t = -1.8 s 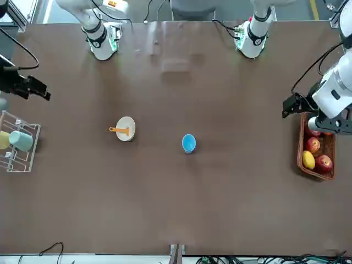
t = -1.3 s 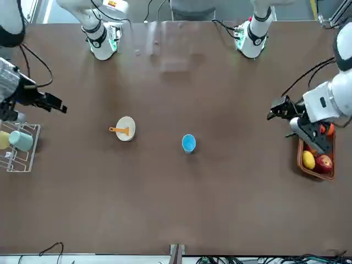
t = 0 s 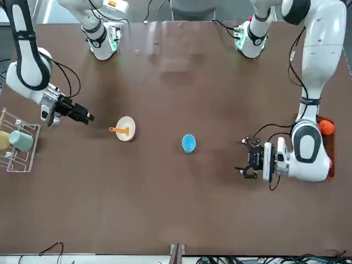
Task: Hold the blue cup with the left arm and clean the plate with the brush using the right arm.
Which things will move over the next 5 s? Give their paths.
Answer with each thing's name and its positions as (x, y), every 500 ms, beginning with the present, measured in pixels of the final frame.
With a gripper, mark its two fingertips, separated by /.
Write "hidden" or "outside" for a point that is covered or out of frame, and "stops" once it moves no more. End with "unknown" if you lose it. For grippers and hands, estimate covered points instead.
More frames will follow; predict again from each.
left gripper: (89, 124)/(94, 118) (95, 127)/(101, 120) (102, 130)/(108, 123) (109, 133)/(114, 126) (110, 133)/(115, 126) (111, 133)/(116, 126) (112, 133)/(117, 126) (113, 133)/(117, 127) stops
right gripper: (238, 142)/(235, 168) (227, 143)/(224, 166) (216, 143)/(214, 165) (205, 143)/(203, 163) (200, 139)/(198, 160) (195, 135)/(193, 156) (194, 135)/(191, 156) (193, 137)/(190, 157) (190, 137)/(187, 156) (188, 137)/(185, 156) (186, 139)/(184, 153)

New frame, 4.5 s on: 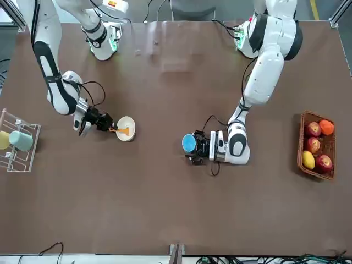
left gripper: (114, 132)/(118, 127) (115, 131)/(117, 128) (115, 131)/(117, 129) (115, 131)/(117, 129) (116, 131)/(117, 129) (117, 131)/(119, 129) (117, 131)/(119, 129) (117, 131)/(119, 129) (117, 131)/(118, 129) (117, 129)/(119, 126) (118, 125)/(120, 122)

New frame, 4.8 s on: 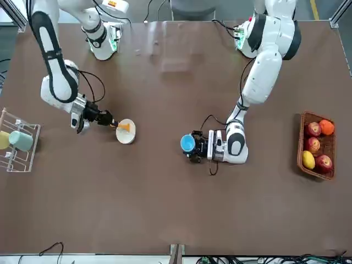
orange brush: (124, 127) (126, 122) (137, 117) (149, 113) (167, 112) (177, 118) (183, 124) (185, 131) (184, 137) stops
left gripper: (117, 127)/(119, 124) (119, 122)/(121, 120) (129, 116)/(131, 114) (142, 111)/(144, 108) (162, 108)/(164, 107) (173, 113)/(175, 111) (179, 119)/(182, 118) (181, 126)/(183, 126) (181, 132)/(183, 132) stops

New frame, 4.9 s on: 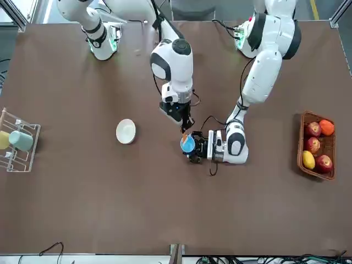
orange brush: (185, 138) (185, 139) (186, 140) (187, 141) (188, 143) (188, 145) (188, 147) (188, 145) (188, 144) (187, 146) (187, 147)
left gripper: (182, 133)/(184, 133) (183, 134)/(185, 133) (184, 135)/(186, 134) (185, 137)/(187, 137) (185, 140)/(187, 139) (186, 143)/(188, 142) (183, 147)/(185, 147) (184, 145)/(186, 144) (184, 144)/(186, 144) (184, 146)/(186, 145) (184, 147)/(186, 147)

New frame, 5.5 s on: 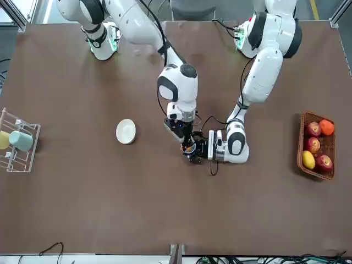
orange brush: (186, 148) (186, 148) (185, 146) (184, 143) (180, 139) (173, 136) (155, 131) (140, 129) (129, 130) (123, 131) (116, 134)
left gripper: (184, 149)/(186, 148) (183, 149)/(185, 148) (182, 147)/(184, 146) (181, 144)/(183, 143) (177, 141)/(179, 140) (171, 139)/(173, 137) (152, 136)/(155, 134) (135, 135)/(138, 133) (123, 136)/(125, 134) (117, 136)/(120, 134) (110, 138)/(112, 135)
right gripper: (185, 140)/(183, 153) (185, 140)/(183, 153) (185, 140)/(183, 153) (185, 140)/(183, 154) (185, 139)/(183, 155) (185, 136)/(184, 158) (186, 135)/(184, 157) (187, 134)/(186, 156) (199, 135)/(200, 159) (224, 133)/(225, 158) (236, 131)/(237, 156)

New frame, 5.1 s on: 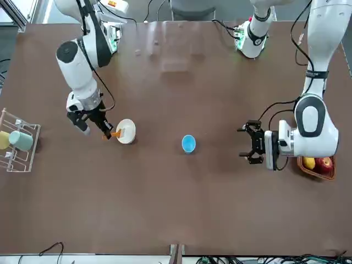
orange brush: (115, 134) (116, 133) (117, 133) (118, 132) (120, 130) (121, 128) (122, 129) (123, 131) (124, 134) stops
left gripper: (108, 138)/(111, 135) (109, 137)/(111, 134) (111, 135)/(112, 133) (112, 134)/(113, 131) (114, 131)/(116, 129) (115, 130)/(117, 127) (116, 130)/(118, 128) (117, 131)/(119, 129) (118, 132)/(121, 130) (116, 131)/(122, 131) (111, 129)/(122, 133)
right gripper: (237, 130)/(239, 155) (251, 126)/(259, 147) (264, 122)/(278, 138) (278, 118)/(297, 130) (292, 118)/(308, 118) (300, 117)/(323, 120) (303, 115)/(324, 117) (301, 111)/(315, 111) (299, 108)/(307, 106) (298, 106)/(302, 103) (299, 106)/(302, 103)

